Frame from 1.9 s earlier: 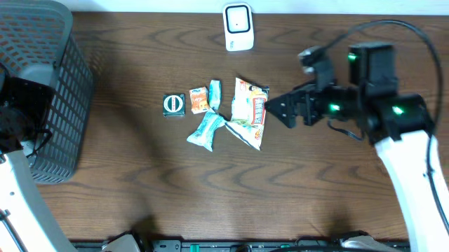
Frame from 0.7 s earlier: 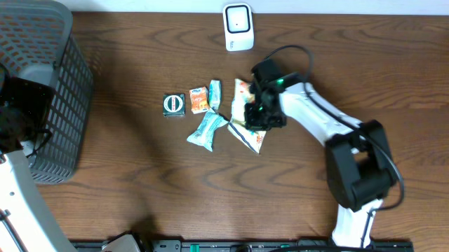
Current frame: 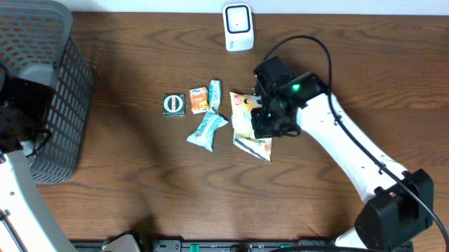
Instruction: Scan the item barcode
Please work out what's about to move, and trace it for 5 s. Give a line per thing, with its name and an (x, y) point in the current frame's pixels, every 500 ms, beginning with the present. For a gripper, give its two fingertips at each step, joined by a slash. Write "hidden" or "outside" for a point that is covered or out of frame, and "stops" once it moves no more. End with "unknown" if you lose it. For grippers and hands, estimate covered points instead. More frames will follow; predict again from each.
large white and orange snack bag: (252, 125) (252, 126) (252, 126) (252, 126) (252, 126) (254, 129) (256, 132) (257, 133) stops
robot's right gripper: (262, 131)/(262, 131) (258, 147)/(258, 147) (271, 157)/(271, 157) (269, 113)/(269, 113) (251, 109)/(253, 108) (247, 123)/(251, 122) (252, 129)/(274, 124) (257, 154)/(262, 153) (259, 145)/(263, 144) (258, 112)/(263, 111) (249, 123)/(255, 122)

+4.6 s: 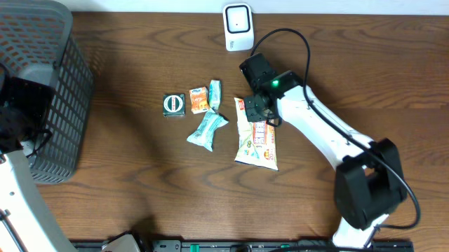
large white and orange snack bag: (256, 133) (257, 137) (259, 141) (260, 144) stops
robot's right gripper: (258, 112)/(262, 111) (250, 124)/(257, 123) (257, 138)/(269, 136) (254, 156)/(260, 154) (253, 156)/(273, 148) (261, 168)/(274, 162) (251, 172)/(263, 167) (254, 165)/(271, 158) (252, 175)/(268, 169) (245, 144)/(260, 140) (257, 128)/(259, 127)

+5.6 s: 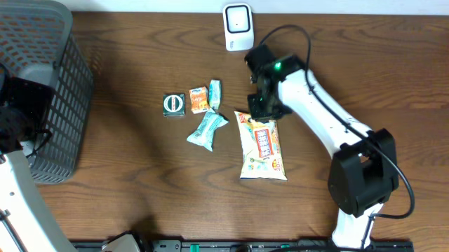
robot's right gripper: (262, 118)/(266, 117) (269, 154)/(279, 151) (265, 170)/(272, 167) (261, 145)/(286, 137) (250, 132)/(278, 123) (244, 123)/(270, 115) (236, 131)/(261, 125) (258, 116)/(290, 113) (234, 125)/(267, 118) (236, 138)/(270, 128) (235, 149)/(268, 140)

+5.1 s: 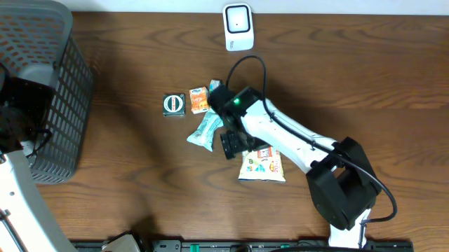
large white and orange snack bag: (260, 146) (260, 146) (260, 146) (261, 145) (265, 137) (265, 123) (269, 121) (277, 130) stops
robot's right gripper: (237, 153)/(269, 144) (239, 155)/(270, 145) (243, 159)/(274, 150) (258, 155)/(268, 151) (260, 143)/(260, 143) (261, 128)/(261, 128) (259, 131)/(259, 131) (301, 123)/(314, 128) (280, 118)/(305, 119) (270, 128)/(279, 127) (266, 127)/(275, 127)

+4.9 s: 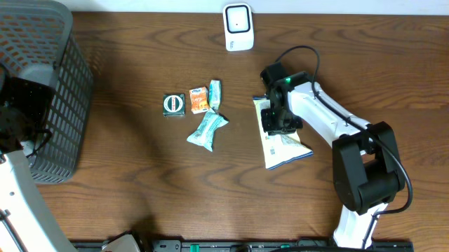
robot's right gripper: (271, 133)/(280, 132) (273, 107)/(277, 107) (280, 124)/(286, 124) (290, 112)/(299, 112) (278, 117)/(283, 117) (284, 119)/(292, 119) (275, 113)/(283, 112) (273, 127)/(281, 127) (289, 124)/(303, 123) (284, 145)/(296, 145) (271, 145)/(283, 145)

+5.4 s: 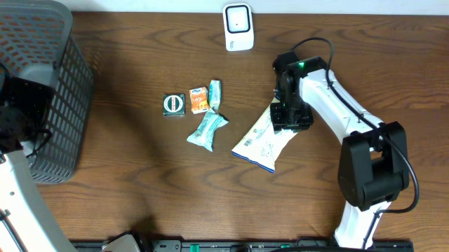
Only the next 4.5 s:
large white and orange snack bag: (271, 134) (271, 129) (271, 126) (270, 126) (270, 126) (272, 126) stops
robot's right gripper: (277, 132)/(292, 131) (287, 128)/(302, 128) (275, 109)/(289, 110) (270, 106)/(287, 107) (273, 102)/(286, 103) (267, 102)/(273, 102) (275, 116)/(284, 116) (281, 123)/(299, 122) (275, 143)/(292, 141) (273, 132)/(297, 130)

